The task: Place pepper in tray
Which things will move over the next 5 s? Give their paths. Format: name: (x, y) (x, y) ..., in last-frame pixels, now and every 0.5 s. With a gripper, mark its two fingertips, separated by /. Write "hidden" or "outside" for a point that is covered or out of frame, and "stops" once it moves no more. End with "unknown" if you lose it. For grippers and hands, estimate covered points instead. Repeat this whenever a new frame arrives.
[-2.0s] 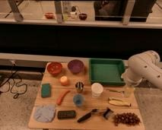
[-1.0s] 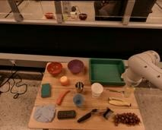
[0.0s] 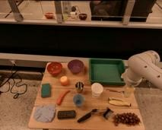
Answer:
robot's right gripper: (126, 95)/(122, 77) (126, 95)/(122, 77) (126, 95)/(122, 77) (124, 96)/(120, 78) (118, 99)/(113, 80) (113, 102)/(107, 82) (113, 102)/(107, 82) (110, 104)/(104, 84) (101, 106)/(94, 86) (96, 106)/(89, 86) (96, 106)/(89, 86)

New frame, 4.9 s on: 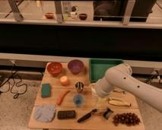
robot's right gripper: (96, 106)/(89, 86) (89, 108)/(82, 89) (77, 112)/(68, 93) (76, 112)/(68, 94) (74, 114)/(65, 96) (59, 116)/(50, 99) (52, 110)/(42, 95) (56, 105)/(47, 91) (60, 108)/(51, 94) (58, 107)/(48, 93) (58, 106)/(49, 92)

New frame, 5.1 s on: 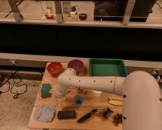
red chili pepper: (63, 97) (63, 97) (63, 97) (63, 98) (59, 97) (56, 96) (54, 95) (53, 92) (55, 84) (58, 75) (62, 73)
robot's right gripper: (59, 106)/(49, 92) (60, 104)/(51, 91) (59, 102)/(54, 96) (57, 100)/(56, 99) (53, 100)/(52, 98) (48, 98)/(47, 96) (47, 97)/(46, 96) (48, 97)/(47, 96) (49, 85)/(48, 84) (56, 77)/(55, 76) (56, 77)/(55, 76)

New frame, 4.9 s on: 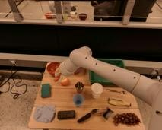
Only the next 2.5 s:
red chili pepper: (61, 74) (64, 71) (74, 65) (84, 63) (89, 63) (90, 63)
robot's right gripper: (56, 77)/(55, 76) (60, 74)/(59, 73) (71, 65)/(70, 64) (82, 63)/(81, 62) (85, 63)/(85, 62) (86, 63)/(85, 61)

